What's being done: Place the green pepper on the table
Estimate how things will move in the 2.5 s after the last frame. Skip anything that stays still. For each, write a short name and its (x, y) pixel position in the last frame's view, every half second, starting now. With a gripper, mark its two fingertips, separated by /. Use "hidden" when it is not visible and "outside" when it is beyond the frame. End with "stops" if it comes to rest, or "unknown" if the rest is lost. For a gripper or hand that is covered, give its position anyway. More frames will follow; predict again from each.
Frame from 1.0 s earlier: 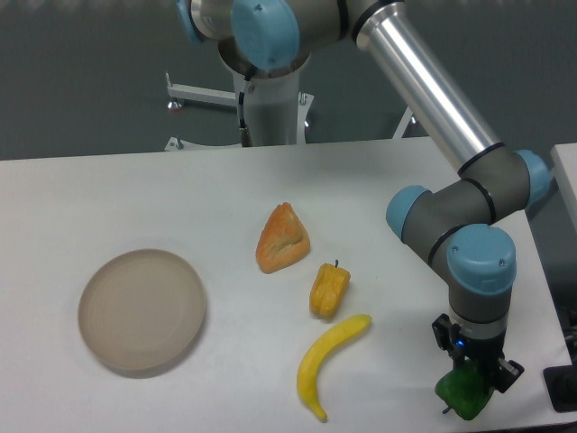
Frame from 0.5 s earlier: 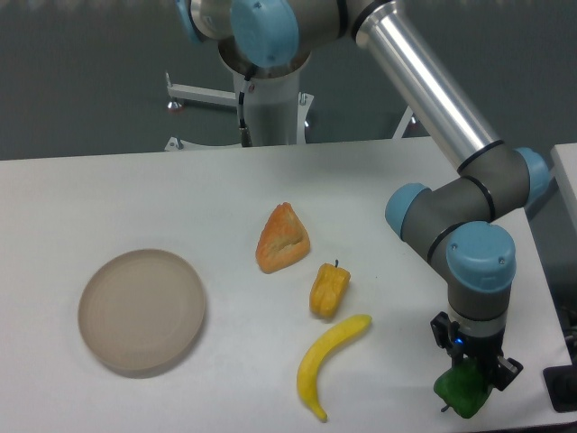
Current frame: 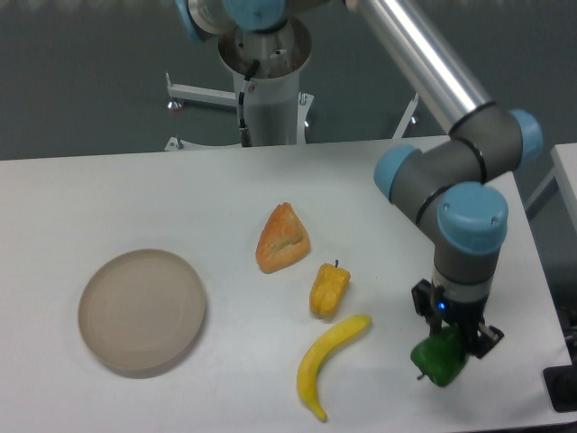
green pepper: (439, 358) (427, 316) (415, 273) (404, 248) (399, 247) (398, 247)
gripper: (458, 355)/(441, 343) (439, 287)/(425, 275) (436, 255)/(424, 243) (418, 245)/(406, 234) (413, 245)/(401, 235) (423, 250)/(396, 227)

